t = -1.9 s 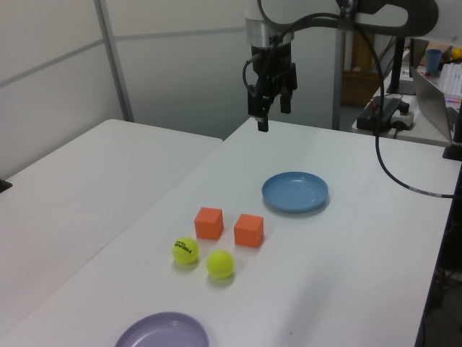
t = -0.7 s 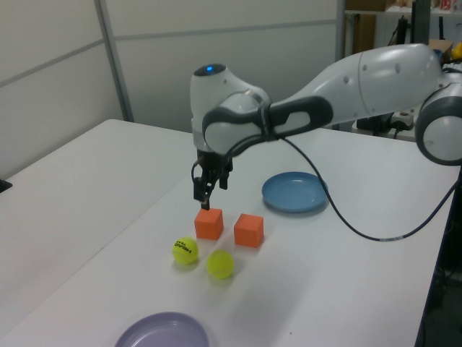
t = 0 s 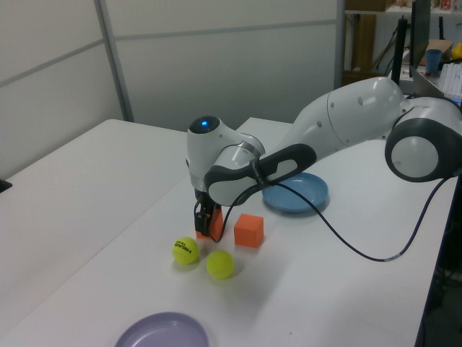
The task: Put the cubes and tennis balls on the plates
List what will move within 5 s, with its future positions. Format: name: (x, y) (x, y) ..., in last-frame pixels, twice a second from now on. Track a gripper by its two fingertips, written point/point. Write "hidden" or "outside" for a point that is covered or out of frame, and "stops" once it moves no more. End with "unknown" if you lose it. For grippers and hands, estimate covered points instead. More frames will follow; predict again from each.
orange cube: (209, 225) (206, 207) (267, 166) (281, 184) (287, 192) stops
orange cube: (249, 231) (249, 231) (249, 231) (249, 231) (249, 231) (249, 231) (249, 231) (247, 233) (243, 198) (289, 154) (306, 158)
gripper: (220, 212)/(208, 234) (216, 200)/(207, 215) (275, 161)/(265, 176) (288, 177)/(278, 193) (285, 165)/(271, 186) (253, 177)/(241, 198) (259, 207)/(250, 231) (256, 221)/(250, 239) (250, 195)/(243, 210) (302, 144)/(292, 157) (318, 150)/(309, 164)

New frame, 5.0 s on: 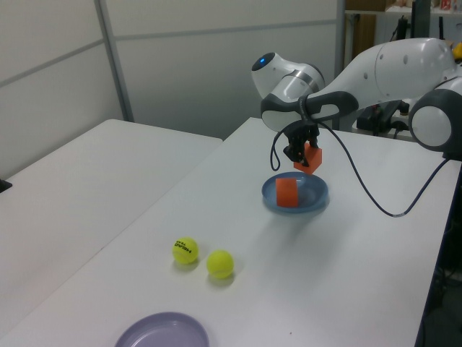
orange cube: (308, 158) (303, 174) (303, 176) (303, 176) (303, 176) (303, 176) (303, 176) (303, 176) hidden hidden hidden
yellow tennis ball: (186, 251) (186, 251) (186, 251) (186, 251) (186, 251) (186, 251) (186, 251) (162, 252) (152, 300) (159, 317) (162, 323)
gripper: (319, 151)/(309, 164) (314, 152)/(301, 171) (292, 153)/(276, 172) (229, 179)/(215, 201) (185, 217)/(174, 242) (189, 230)/(181, 256) (195, 243)/(190, 263) (172, 245)/(167, 265) (163, 288)/(157, 313) (175, 304)/(166, 337) (178, 265)/(162, 299)

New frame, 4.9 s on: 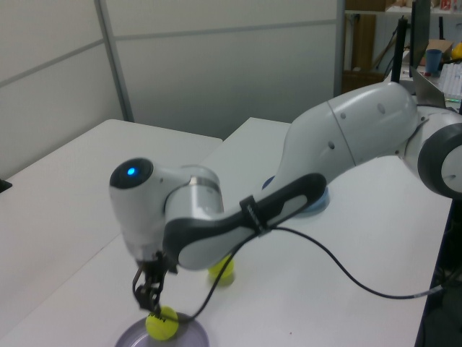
yellow tennis ball: (220, 265) (221, 264) (232, 252) (247, 248) (248, 244) (188, 277) (185, 319) (187, 340) stops
gripper: (172, 274)/(156, 309) (223, 235)/(210, 266) (228, 239)/(217, 270) (258, 229)/(249, 260) (255, 233)/(248, 256) (195, 264)/(187, 290) (182, 323)/outside (179, 301)/(169, 345) (239, 176)/(225, 206) (290, 124)/(269, 149) (305, 103)/(282, 128)

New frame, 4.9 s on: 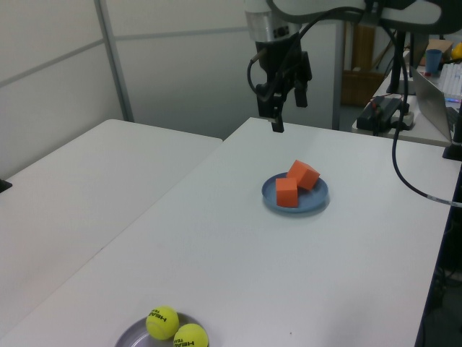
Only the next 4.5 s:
gripper: (303, 106)/(280, 130) (313, 98)/(288, 120) (317, 101)/(291, 119) (323, 101)/(296, 120) (331, 95)/(304, 112) (326, 91)/(298, 105) (319, 76)/(290, 88) (315, 85)/(287, 96) stops

